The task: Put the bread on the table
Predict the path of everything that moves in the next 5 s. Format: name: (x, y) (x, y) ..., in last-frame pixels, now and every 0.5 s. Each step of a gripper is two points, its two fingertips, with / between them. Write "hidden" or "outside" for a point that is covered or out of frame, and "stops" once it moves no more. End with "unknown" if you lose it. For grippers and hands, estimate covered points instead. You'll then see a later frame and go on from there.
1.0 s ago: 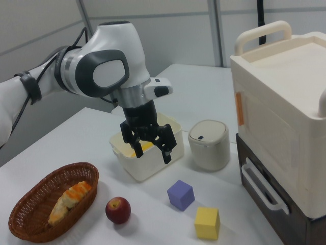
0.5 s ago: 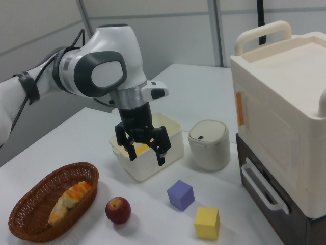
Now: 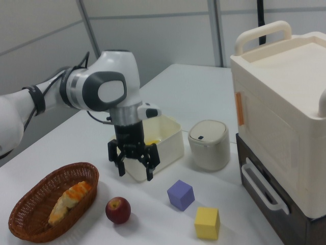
bread roll with orange top: (75, 194) (75, 194) (75, 194) (75, 194) (75, 194) (75, 194) (75, 194) (75, 194) (92, 204) (112, 216) (131, 227)
gripper: (150, 180)/(125, 176) (131, 199)/(108, 196) (124, 210)/(103, 208) (127, 208)/(109, 205) (130, 205)/(109, 203) (108, 184)/(86, 183) (77, 190)/(56, 190) (69, 199)/(66, 198) (59, 176)/(57, 176) (114, 178)/(110, 176) (159, 165)/(132, 160)

